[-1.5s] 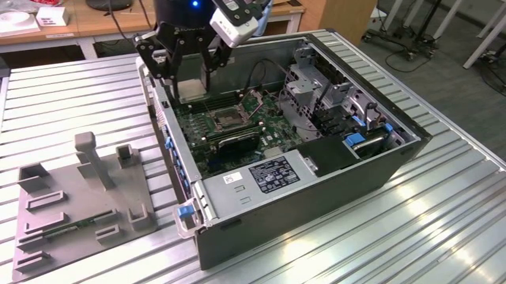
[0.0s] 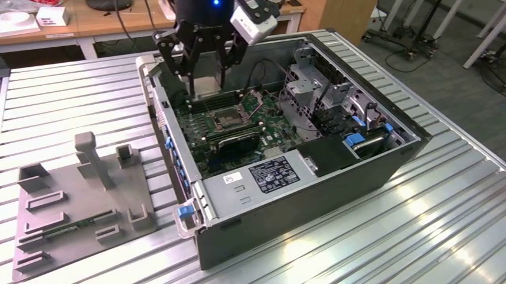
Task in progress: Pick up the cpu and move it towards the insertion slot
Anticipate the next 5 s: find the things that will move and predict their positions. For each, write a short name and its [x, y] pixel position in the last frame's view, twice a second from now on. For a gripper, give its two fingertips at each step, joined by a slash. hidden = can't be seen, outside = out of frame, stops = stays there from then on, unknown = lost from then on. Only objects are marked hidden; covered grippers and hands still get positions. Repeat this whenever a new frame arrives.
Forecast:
square silver CPU: [206, 87] [212, 85] [217, 84] [221, 83] [225, 83] [228, 82] [232, 81] [235, 81] [238, 80] [242, 80] [244, 79]
gripper: [219, 85]/[194, 90] [224, 84]/[200, 89] [229, 83]/[204, 88] [232, 82]/[208, 87] [236, 81]/[212, 86] [240, 81]/[216, 86] [242, 80]/[218, 85] [245, 79]/[222, 84] [248, 79]/[225, 84] [251, 78]/[228, 83] [254, 78]/[231, 83]

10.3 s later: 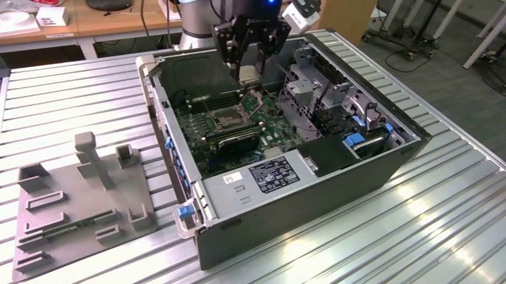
square silver CPU: [249, 74] [247, 73] [245, 73] [244, 75] [243, 76] [242, 77] [241, 78] [240, 79] [239, 77] stops
gripper: [258, 73]/[237, 77] [255, 71]/[235, 75] [253, 72]/[233, 76] [252, 73]/[232, 77] [251, 75]/[231, 79] [251, 76]/[231, 80] [251, 78]/[231, 82] [249, 77]/[230, 81] stops

